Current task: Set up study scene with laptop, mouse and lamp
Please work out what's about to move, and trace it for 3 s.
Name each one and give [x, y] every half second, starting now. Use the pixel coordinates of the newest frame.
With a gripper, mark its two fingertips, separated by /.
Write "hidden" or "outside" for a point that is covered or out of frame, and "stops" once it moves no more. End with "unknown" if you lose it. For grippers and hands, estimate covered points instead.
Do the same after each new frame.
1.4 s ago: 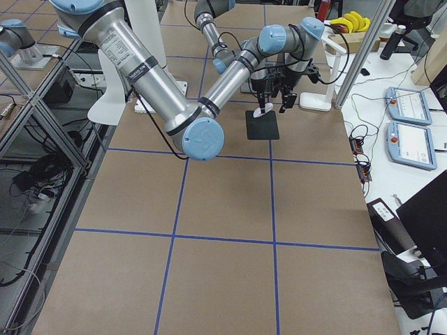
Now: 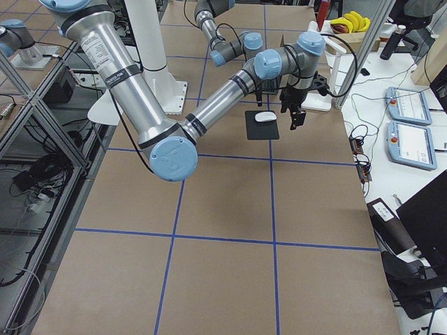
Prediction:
robot's left gripper: [260, 97]/[260, 106] [246, 72]/[245, 80] [243, 47]/[240, 55] [244, 28]/[240, 35] [249, 7]/[245, 13] outside/[253, 2] outside
robot's right gripper: [283, 112]/[292, 128] [287, 138]/[294, 156] [283, 159]/[288, 179] [272, 183]/[275, 205] [268, 189]/[272, 211] [266, 192]/[269, 214] [257, 199]/[259, 221]

